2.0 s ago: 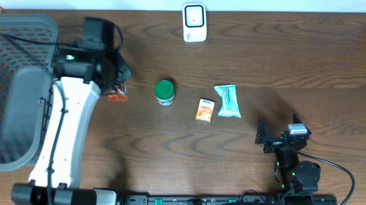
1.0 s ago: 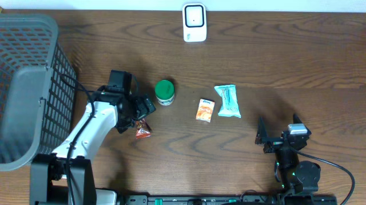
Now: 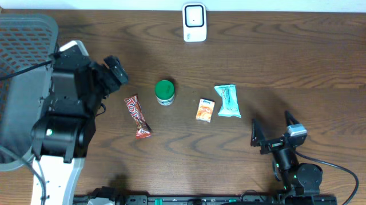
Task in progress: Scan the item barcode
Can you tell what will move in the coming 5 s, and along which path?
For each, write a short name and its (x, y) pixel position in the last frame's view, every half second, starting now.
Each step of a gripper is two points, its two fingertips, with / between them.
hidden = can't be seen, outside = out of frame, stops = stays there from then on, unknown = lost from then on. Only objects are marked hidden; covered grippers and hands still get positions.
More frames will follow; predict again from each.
robot's left gripper: (86, 75)/(115, 59) (13, 57)/(45, 35) (2, 68)/(46, 48) outside/(27, 65) outside/(29, 65) outside/(26, 64) outside/(26, 64) outside/(23, 69) outside/(17, 67) stops
robot's right gripper: (254, 118)/(284, 111) (246, 127)/(270, 120) (192, 111)/(217, 106) (145, 77)/(165, 76) (174, 67)/(186, 94) (160, 71)/(177, 94) (166, 84)/(186, 103) (169, 81)/(187, 103) (158, 83)/(170, 107) (155, 85)/(166, 109) (160, 92)/(173, 113)

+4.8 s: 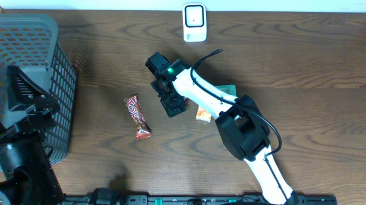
jar with green lid: hidden hidden (178, 100) (178, 100) (179, 101) (179, 104) (178, 109) (178, 113) (180, 111) stops
robot's left gripper: outside/(15, 67) outside/(16, 67) outside/(16, 67) outside/(16, 67) outside/(16, 67) outside/(16, 68) outside/(18, 68) outside/(18, 68) outside/(18, 68) outside/(19, 68) outside/(22, 64)
robot's right gripper: (160, 92)/(171, 114) (158, 90)/(174, 109) (169, 92)/(189, 107) (171, 91)/(193, 104) (172, 95)/(190, 106) (165, 101)/(184, 110) (165, 105)/(187, 114) (165, 113)/(191, 118) (173, 96)/(198, 103) (190, 84)/(205, 88) (170, 110)/(174, 110)

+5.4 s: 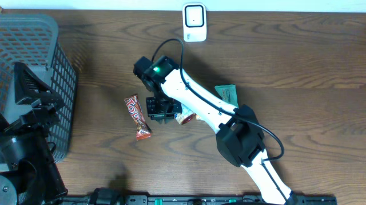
jar with green lid: (181, 110) (184, 109) (192, 102) (197, 99) (197, 100) (197, 103) (197, 104) (197, 104) (191, 105) stops
small orange tissue pack: (205, 110) (206, 111) (211, 111) (215, 111) stops
robot's left gripper: outside/(22, 64) outside/(22, 64) outside/(22, 64) outside/(22, 64) outside/(25, 61) outside/(26, 60) outside/(26, 60) outside/(26, 60) outside/(26, 60) outside/(35, 52) (1, 76)/(38, 49)
robot's right gripper: (162, 123)/(165, 122) (175, 115)/(178, 115) (189, 107)/(196, 107) (190, 103)/(202, 104) (183, 97)/(209, 102) (184, 99)/(210, 105) (188, 102)/(212, 109) (187, 103)/(209, 110) (182, 105)/(202, 111) (176, 107)/(196, 114) (173, 109)/(194, 114)

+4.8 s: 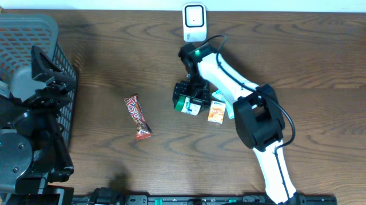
jar with green lid: (189, 105) (190, 106) (192, 109) (195, 115) (196, 115) (196, 94) (198, 69) hidden hidden hidden hidden
robot's left gripper: (1, 76)/(38, 49) (1, 76)/(38, 49) (1, 76)/(38, 49) (1, 76)/(38, 49) (1, 76)/(38, 49) (3, 75)/(40, 48) (6, 77)/(43, 50) (30, 109)/(69, 88) (36, 144)/(76, 127) stops
robot's right gripper: (176, 106)/(197, 111) (175, 108)/(196, 113) (184, 117)/(205, 121) (182, 120)/(204, 126) (181, 120)/(202, 126) (181, 97)/(203, 99) (186, 77)/(208, 78) (186, 39)/(208, 39) (179, 3)/(202, 3) (180, 14)/(201, 14) (193, 18)/(213, 18)

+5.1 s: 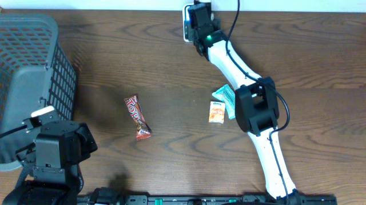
jar with green lid: hidden hidden (262, 50) (313, 66) (343, 89) (364, 113) (365, 118) hidden (365, 118) stops
robot's right gripper: (191, 25)/(211, 24) (190, 31)/(215, 30) (241, 50)/(266, 55) (310, 61)/(332, 74) (338, 90)/(355, 107) outside outside (335, 62)/(354, 86) (243, 71)/(267, 86) (200, 83)/(228, 87) (207, 92)/(230, 92)

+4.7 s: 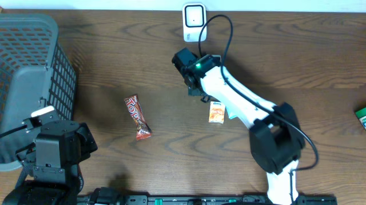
small orange tissue pack: (217, 112) (216, 114) (216, 116) (215, 118) (212, 118) (209, 119) stops
teal wipes packet: (230, 101) (230, 102) (231, 102) (226, 102) (201, 101) (176, 100) (162, 97) (165, 94) (185, 68) hidden (198, 21)
robot's right gripper: (202, 87)/(228, 89) (210, 91)/(231, 91) (222, 99)/(228, 98) (220, 97)/(220, 97) (175, 104)/(176, 104) (167, 93)/(167, 93) (158, 85)/(158, 85) (160, 85)/(161, 85) (184, 59)/(185, 59) (180, 12)/(181, 11) (183, 19)/(183, 18)

